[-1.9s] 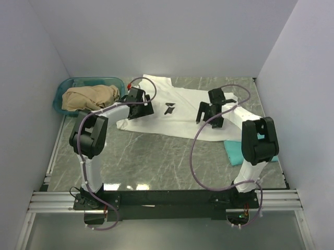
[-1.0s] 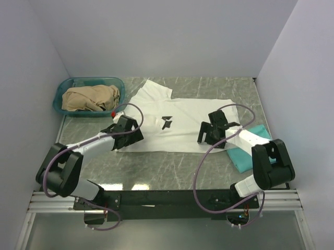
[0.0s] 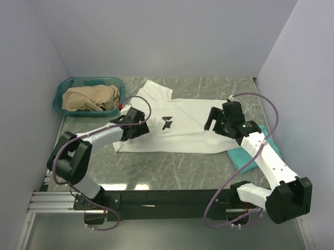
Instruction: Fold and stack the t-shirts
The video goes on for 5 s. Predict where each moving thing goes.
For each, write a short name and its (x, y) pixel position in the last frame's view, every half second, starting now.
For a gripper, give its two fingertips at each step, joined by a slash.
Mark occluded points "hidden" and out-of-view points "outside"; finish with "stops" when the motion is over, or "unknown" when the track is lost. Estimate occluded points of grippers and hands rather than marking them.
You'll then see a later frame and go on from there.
robot's left gripper: (129, 137)/(145, 131) (125, 148)/(140, 140) (128, 130)/(144, 123) (134, 80)/(149, 75) (135, 82)/(149, 79) (139, 87)/(147, 86) (142, 88)/(142, 88) (142, 83)/(142, 83) (142, 84)/(142, 84) stops
robot's right gripper: (205, 126)/(221, 131) (213, 125)/(229, 131) (214, 123)/(230, 129) (217, 119)/(232, 126) (217, 122)/(232, 129) (217, 122)/(232, 129) (216, 122)/(231, 128) (217, 95)/(231, 101) (216, 93)/(229, 97) (222, 95)/(232, 98) (223, 100)/(228, 101)

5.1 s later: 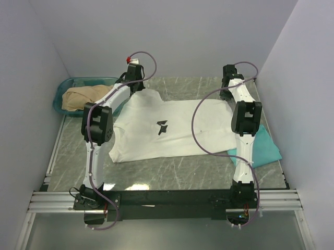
white t-shirt: (173, 128) (173, 128) (174, 130) (175, 133) (176, 136) (176, 137) stops
robot's left gripper: (140, 87)/(140, 87) (138, 90)/(138, 90) (138, 101)/(138, 101) (134, 115)/(134, 115) (132, 123)/(132, 123) (132, 142)/(133, 141) (125, 147)/(140, 141) (140, 135)/(156, 131) (148, 140)/(163, 138) (154, 145)/(168, 148) (146, 148)/(162, 150)
robot's right gripper: (225, 101)/(226, 101) (226, 102)/(226, 102) (226, 100)/(226, 100) (228, 105)/(228, 105) (228, 111)/(228, 111) (229, 122)/(234, 123) (221, 117)/(236, 123) (214, 124)/(229, 130) (215, 123)/(229, 128) (215, 122)/(229, 127) (213, 120)/(227, 124)

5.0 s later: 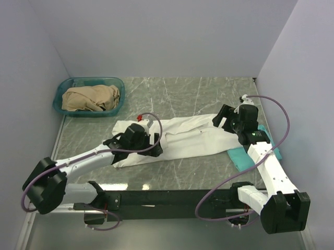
white t-shirt: (176, 139) (176, 140) (177, 138) (183, 132) (182, 127) (171, 137) (169, 134) stops
folded teal t-shirt: (254, 149) (254, 149) (254, 149) (254, 149) (250, 152) (248, 153) stops
robot's left gripper: (147, 148)/(162, 151) (134, 145)/(150, 141) (133, 141)/(147, 134) (143, 122)/(157, 115) (156, 99)/(170, 94) (157, 95)/(169, 89) (166, 89)/(176, 84) (164, 88)/(175, 82) (137, 121)/(151, 115) (131, 155)/(145, 149) (130, 159)/(144, 151)
robot's right gripper: (213, 120)/(227, 124) (197, 117)/(212, 119) (191, 117)/(206, 119) (193, 128)/(208, 131) (180, 145)/(195, 146) (158, 171)/(172, 166) (167, 150)/(183, 149) (168, 163)/(182, 160) (173, 174)/(183, 168) (172, 176)/(178, 170) (176, 175)/(176, 174)

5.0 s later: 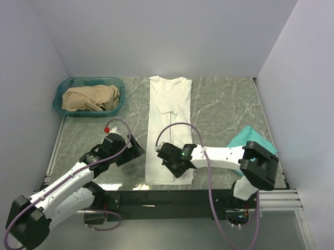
robot's left gripper: (130, 158)/(144, 151) (130, 161)/(145, 154) (131, 164)/(146, 157) (137, 182)/(150, 176) (145, 185)/(150, 183) (147, 185)/(147, 185) stops
robot's right gripper: (176, 174)/(177, 174) (174, 178)/(174, 178) (165, 179)/(172, 175) (190, 177)/(198, 176) (186, 178)/(192, 177) (189, 182)/(190, 182) (192, 188)/(194, 188) (182, 171)/(184, 171) (186, 185)/(187, 184) (185, 181)/(190, 180) (187, 184)/(189, 184)

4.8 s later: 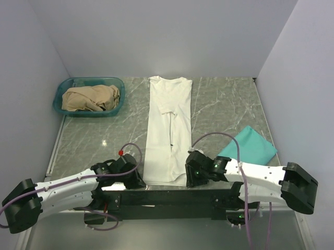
white t-shirt: (169, 132) (169, 125) (170, 119) (170, 114) (170, 112) (170, 111) (170, 110) (170, 110) (170, 111) (170, 113) (170, 123)
robot's left gripper: (145, 185)/(145, 185) (148, 177)/(148, 177) (152, 142)/(152, 142) (150, 122)/(150, 122) (152, 113)/(152, 113) (151, 113)/(151, 113) (145, 113)/(158, 109) (142, 126)/(156, 121) (142, 144)/(153, 139) (149, 141)/(150, 141) (147, 155)/(147, 155)
robot's right gripper: (187, 186)/(193, 185) (187, 175)/(188, 175) (188, 147)/(188, 147) (187, 127)/(187, 127) (188, 119)/(188, 119) (186, 115)/(186, 115) (181, 109)/(194, 111) (181, 127)/(195, 129) (186, 139)/(196, 142) (187, 140)/(191, 141) (189, 156)/(189, 156)

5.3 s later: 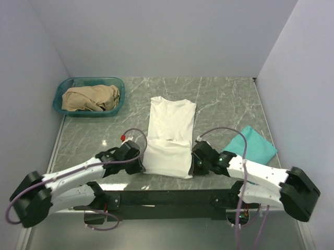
white t-shirt: (170, 138) (170, 134) (171, 127) (170, 125) (170, 124) (170, 122) (171, 122) (171, 122) stops
robot's left gripper: (144, 169)/(144, 169) (141, 154)/(141, 154) (143, 125)/(143, 125) (145, 112)/(145, 112) (149, 105)/(149, 105) (149, 103)/(154, 101) (145, 103)/(159, 98) (152, 110)/(166, 105) (155, 112)/(168, 108) (148, 109)/(163, 104) (127, 131)/(141, 124)
robot's right gripper: (190, 173)/(190, 173) (190, 159)/(190, 159) (194, 139)/(194, 139) (193, 124)/(194, 124) (193, 119)/(193, 119) (191, 111)/(196, 114) (189, 106)/(203, 111) (173, 107)/(185, 111) (175, 104)/(187, 110) (187, 107)/(201, 112) (184, 122)/(199, 126)

